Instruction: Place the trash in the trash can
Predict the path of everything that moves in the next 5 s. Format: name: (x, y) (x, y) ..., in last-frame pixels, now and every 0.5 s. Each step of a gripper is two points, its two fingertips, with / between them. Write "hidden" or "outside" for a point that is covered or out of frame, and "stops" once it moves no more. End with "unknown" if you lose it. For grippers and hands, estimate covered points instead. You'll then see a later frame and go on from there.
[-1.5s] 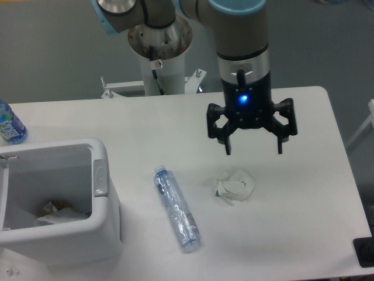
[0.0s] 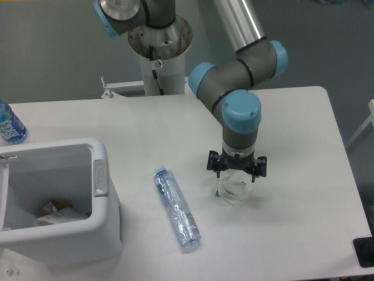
crumpled white wrapper: (235, 187) (235, 187) (236, 189) (257, 197) (285, 210) (266, 195) (132, 190) (62, 199) (72, 207) (76, 208) (76, 208)
gripper: (253, 180)/(221, 176) (251, 185)/(220, 181) (243, 188)/(230, 187) (247, 189)/(247, 189) (269, 202)/(269, 202) (253, 181)/(253, 181) (101, 171)/(101, 171) (57, 171)/(18, 161) (150, 170)/(101, 168) (212, 201)/(177, 210) (213, 220)/(182, 231)

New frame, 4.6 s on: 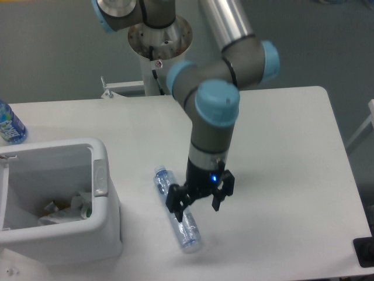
clear plastic bottle: (177, 209) (177, 209) (177, 209) (177, 209) (178, 208) (184, 205) (174, 199) (135, 188) (96, 176) (80, 182) (75, 196)
gripper: (213, 208)/(180, 218) (207, 222)/(176, 233) (203, 229)/(172, 238) (200, 231)/(177, 238) (199, 232)/(178, 238) (200, 231)/(179, 236) (241, 232)/(216, 239) (264, 225)/(229, 235) (143, 197)/(99, 198) (56, 220)/(10, 216) (59, 228)/outside

